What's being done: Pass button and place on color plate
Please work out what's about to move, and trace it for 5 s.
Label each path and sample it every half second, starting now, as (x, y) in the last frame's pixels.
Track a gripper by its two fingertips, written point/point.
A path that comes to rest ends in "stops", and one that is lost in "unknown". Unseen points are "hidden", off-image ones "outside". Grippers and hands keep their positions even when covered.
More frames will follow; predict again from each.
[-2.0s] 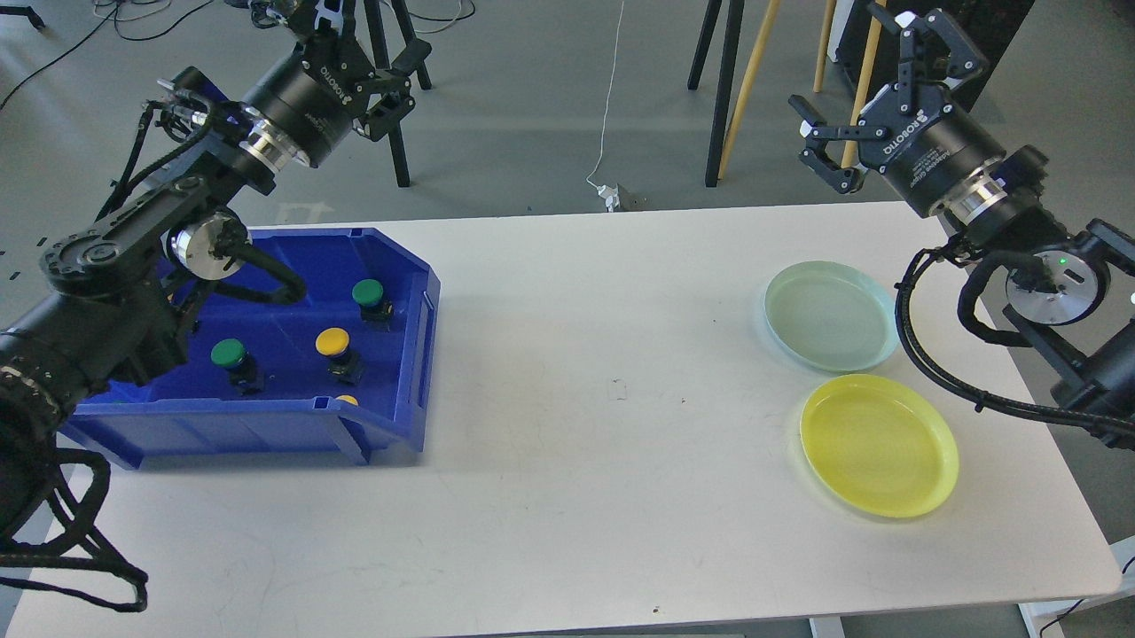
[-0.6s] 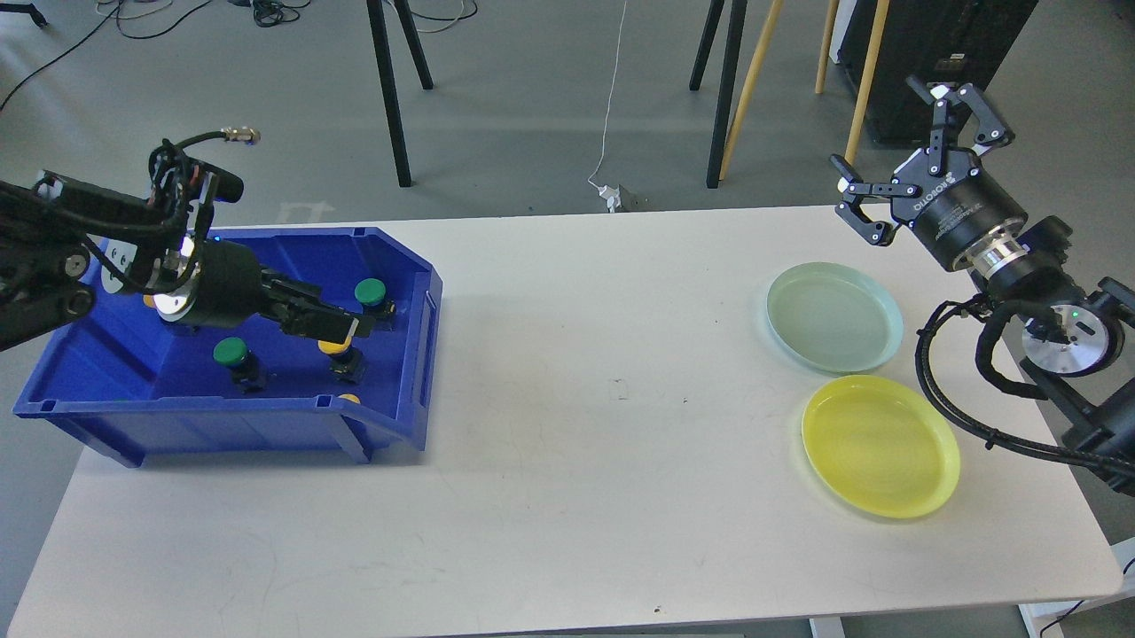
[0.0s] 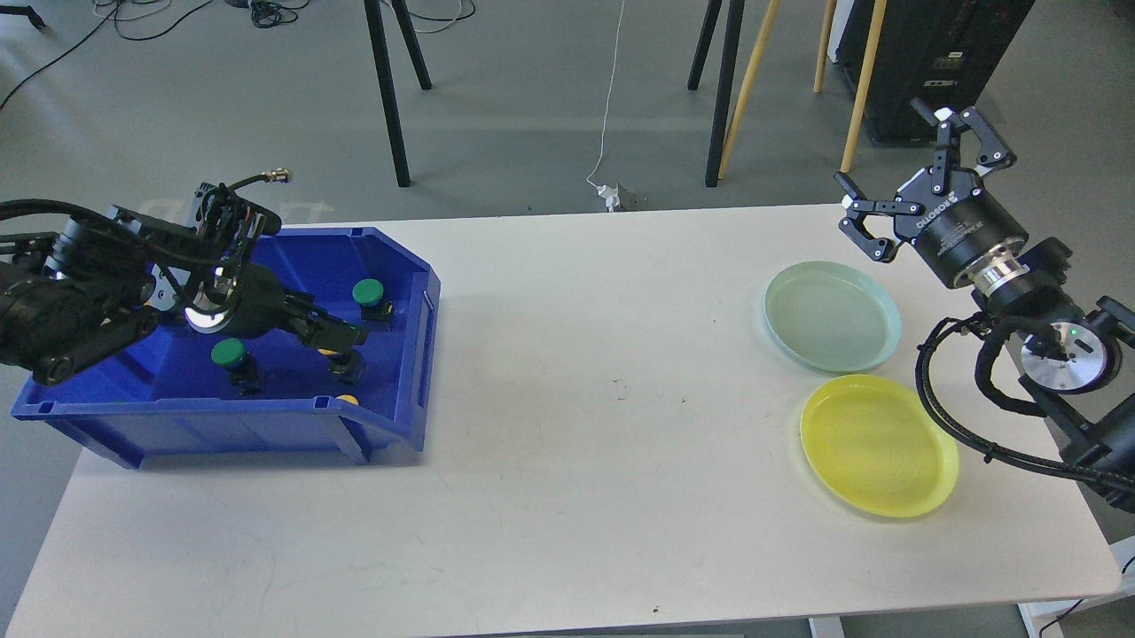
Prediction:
yellow push button: (337, 354) (337, 354) (337, 354) (337, 354) (344, 342) (402, 240) (678, 201) (697, 214) (697, 214) (692, 218) (732, 235)
robot's left gripper: (350, 334)/(298, 305) (348, 356)/(296, 330) (351, 355)/(308, 334) (342, 346)/(317, 333) (330, 340)/(327, 338) (366, 225)/(363, 224) (651, 185)/(649, 190) (667, 206)/(666, 211) (667, 207)/(666, 212) (666, 205)/(664, 213) (649, 166)/(644, 221)
robot's right gripper: (914, 103)/(842, 170) (912, 111)/(842, 177) (912, 119)/(842, 184) (912, 126)/(843, 190) (912, 134)/(843, 197) (923, 110)/(853, 176) (859, 139)/(806, 217) (772, 157)/(723, 238) (696, 173)/(672, 223) (683, 196)/(682, 197) (710, 201)/(710, 202)

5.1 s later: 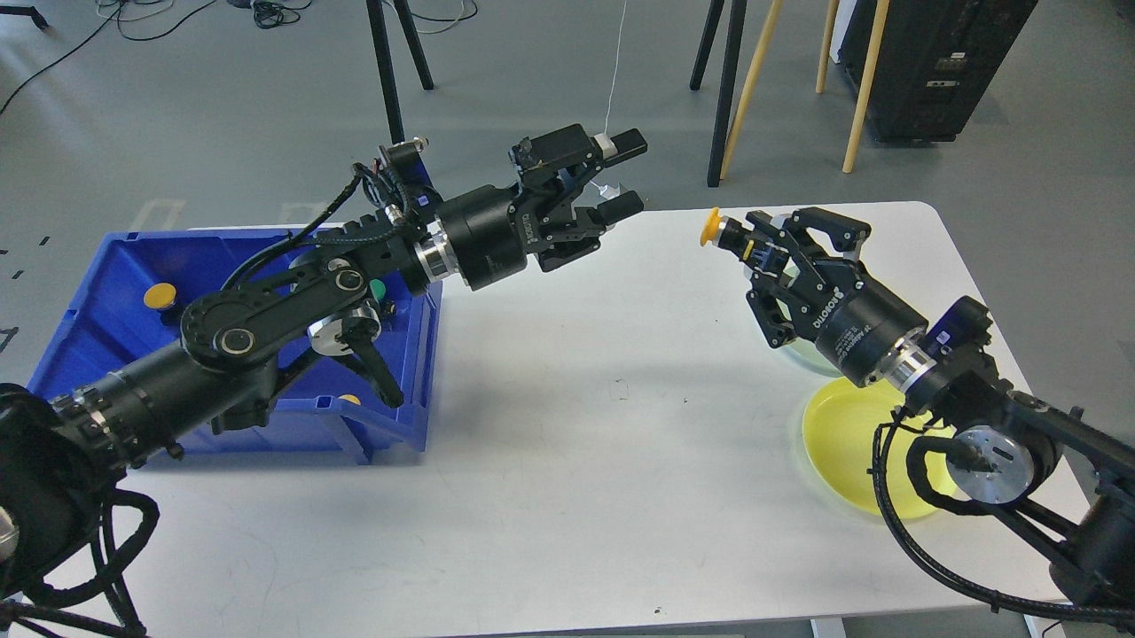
yellow push button: (745, 239) (872, 406) (866, 422) (842, 431) (860, 448) stops
green push button: hidden (236, 365) (236, 365) (236, 365) (237, 365) (243, 363) (284, 320) (466, 155) (614, 201) stops
robot's left gripper: (638, 157)/(635, 214) (466, 212)/(435, 230) (285, 320)/(233, 295) (258, 352)/(203, 331) (250, 355)/(202, 337) (243, 361)/(218, 352) (252, 334)/(250, 333) (463, 119)/(461, 122) (588, 194)/(586, 198) stops
robot's right gripper: (738, 221)/(737, 222) (883, 385)/(882, 406) (938, 332)/(931, 394) (993, 232)/(966, 299) (978, 244)/(952, 311) (977, 247)/(951, 313) (980, 251)/(954, 318) (933, 160)/(894, 230) (692, 147)/(673, 224) (646, 160)/(629, 235) (628, 186)/(627, 189)

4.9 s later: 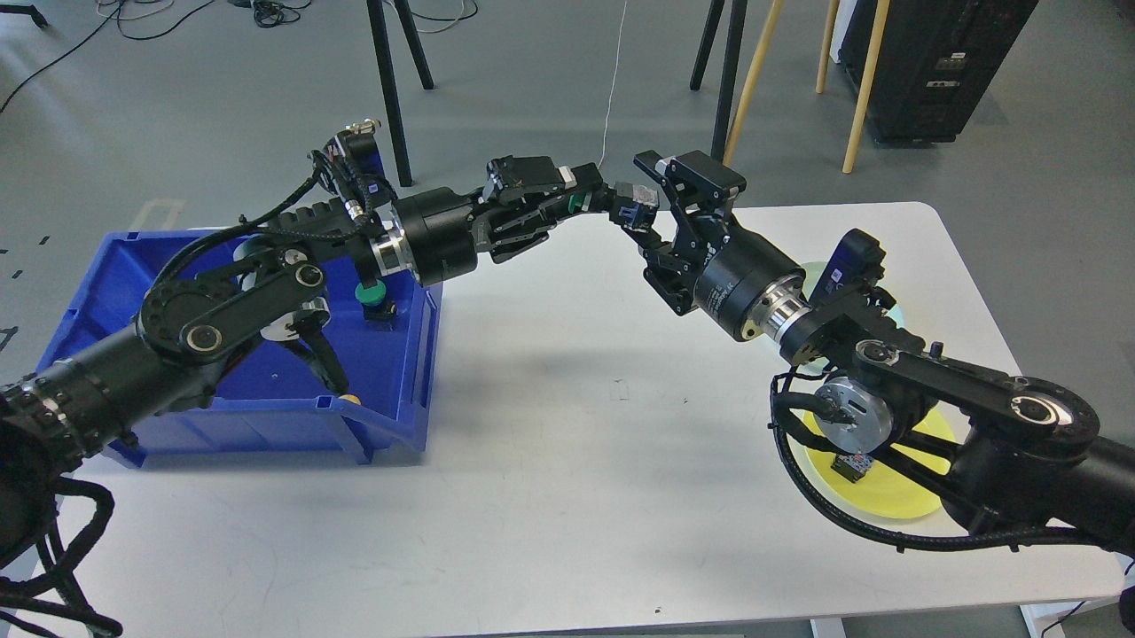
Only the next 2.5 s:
green push button: (614, 204) (703, 227) (826, 258) (888, 313) (879, 324) (873, 333)
robot's left gripper: (588, 196)/(587, 200) (584, 179)/(569, 223) (569, 107)/(567, 170) (577, 111)/(575, 173) (570, 118)/(568, 180) (555, 118)/(553, 180)
robot's right gripper: (630, 176)/(626, 197) (631, 190)/(631, 190) (819, 229)/(819, 230) (912, 329)/(898, 352) (896, 275)/(861, 334) (820, 91)/(787, 174)

